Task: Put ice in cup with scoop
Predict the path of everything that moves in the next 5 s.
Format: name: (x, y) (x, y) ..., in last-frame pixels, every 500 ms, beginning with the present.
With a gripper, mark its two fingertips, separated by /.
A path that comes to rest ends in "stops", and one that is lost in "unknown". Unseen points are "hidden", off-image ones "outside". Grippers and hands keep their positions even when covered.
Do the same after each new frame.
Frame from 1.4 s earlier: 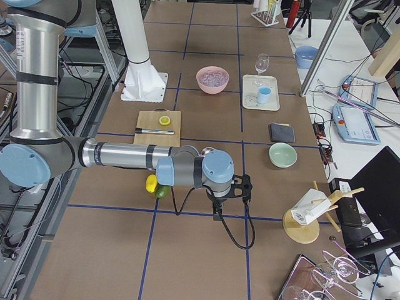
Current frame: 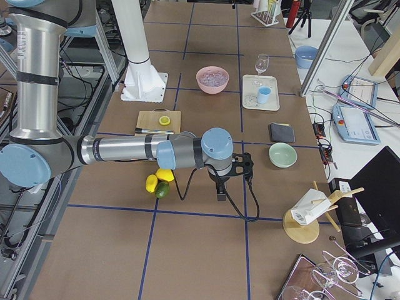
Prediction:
metal scoop: hidden hidden (212, 156) (212, 156) (212, 156) (212, 156) (212, 156) (212, 156) (213, 156) (214, 156) (226, 138)
robot's left gripper: (240, 3)/(233, 8) (242, 22)/(233, 26) (243, 30)/(231, 32) (235, 43)/(222, 44) (230, 51)/(217, 50) stops
robot's right gripper: (221, 173)/(222, 195) (221, 152)/(222, 172) (217, 137)/(217, 154) (209, 131)/(208, 147) (197, 140)/(195, 156) (195, 146)/(192, 160) (194, 150)/(192, 160) (194, 150)/(192, 157) (193, 151)/(192, 158) (194, 153)/(193, 156) (207, 134)/(206, 138)

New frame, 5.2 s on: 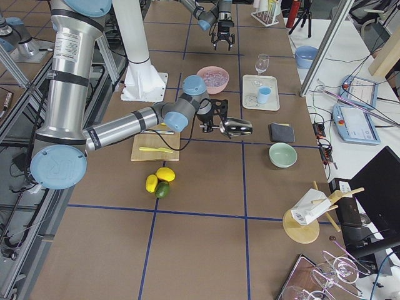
metal scoop: (233, 127) (234, 120) (236, 113) (237, 106) (237, 102) (237, 98) (234, 94) (229, 90) (224, 86) (224, 84) (222, 81)
robot's left gripper: (228, 51)/(216, 51) (228, 52)/(216, 51) (228, 52)/(216, 51) (228, 52)/(216, 51) (228, 52)/(215, 52) (222, 58)/(209, 57) (219, 63)/(206, 61) (217, 69)/(204, 68) (217, 72)/(204, 71) stops
robot's right gripper: (213, 126)/(213, 129) (222, 117)/(224, 121) (226, 117)/(229, 120) (218, 119)/(221, 121) (221, 116)/(224, 118) (224, 114)/(228, 116) (224, 99)/(227, 100) (219, 96)/(222, 97) (216, 93)/(220, 94) (216, 87)/(220, 88) (214, 83)/(217, 83)

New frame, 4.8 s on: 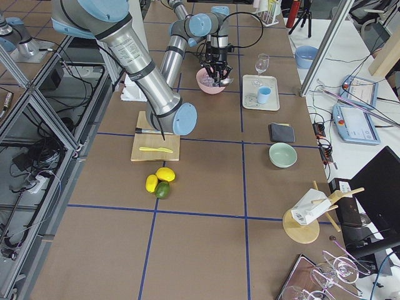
metal scoop: (223, 82) (220, 80) (217, 77) (213, 75) (211, 77) (211, 77) (211, 78) stops
robot's right gripper: (215, 85)/(219, 85) (211, 81)/(215, 81) (212, 77)/(216, 77) (211, 77)/(215, 77) (210, 79)/(214, 79) (211, 80)/(214, 80) (211, 81)/(214, 81) (211, 83)/(214, 83) (212, 86)/(215, 86) (213, 90)/(216, 90) (213, 94)/(217, 93)

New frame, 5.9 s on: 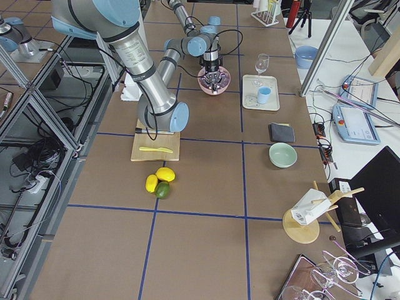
metal scoop: (213, 81) (213, 82) (214, 83) (215, 82) (216, 81) (218, 80) (225, 77) (235, 75) (240, 76) (244, 78) (248, 80)
robot's left gripper: (217, 73)/(204, 73) (217, 74)/(204, 73) (217, 74)/(204, 73) (217, 73)/(204, 73) (217, 73)/(204, 72) (218, 73)/(205, 72) (220, 71)/(207, 71) (233, 57)/(220, 59) (248, 34)/(237, 38) (254, 17)/(245, 23) (254, 5)/(247, 12)
robot's right gripper: (213, 93)/(216, 92) (213, 95)/(216, 94) (213, 96)/(216, 95) (213, 95)/(216, 95) (213, 95)/(217, 95) (215, 93)/(218, 93) (220, 88)/(223, 88) (227, 85)/(231, 85) (232, 86)/(236, 87) stops

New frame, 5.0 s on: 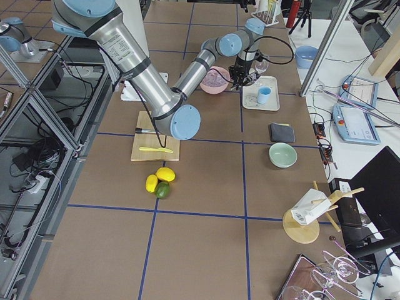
metal scoop: (248, 80) (248, 83) (249, 86) (249, 89) (250, 88) (251, 86) (250, 87) (249, 87) (248, 88) (247, 95) (248, 104)
robot's right gripper: (234, 87)/(237, 89) (236, 95)/(238, 98) (236, 95)/(238, 97) (235, 92)/(237, 94) (237, 88)/(239, 90) (238, 86)/(240, 88) (237, 87)/(239, 90) (236, 87)/(238, 89) (236, 86)/(238, 88) (233, 93)/(236, 95) (233, 110)/(236, 113)

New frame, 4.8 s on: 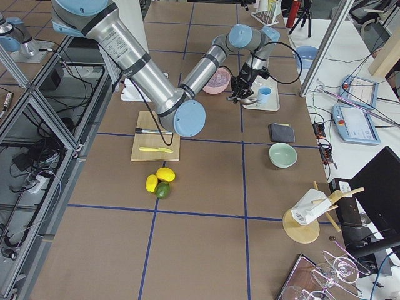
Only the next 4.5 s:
metal scoop: (246, 100) (253, 111) (258, 123) (242, 136) (227, 150) (220, 153) (214, 154) (211, 154) stops
robot's left gripper: (254, 3)/(247, 10) (254, 3)/(247, 10) (252, 4)/(246, 11) (245, 3)/(240, 10) outside/(238, 7) (240, 1)/(236, 7) stops
robot's right gripper: (231, 104)/(234, 106) (239, 122)/(241, 125) (230, 132)/(231, 135) (214, 145)/(215, 148) (204, 152)/(204, 156) (195, 153)/(194, 156) (191, 154)/(191, 157) (191, 152)/(190, 157) (196, 141)/(194, 155) (209, 139)/(207, 155)

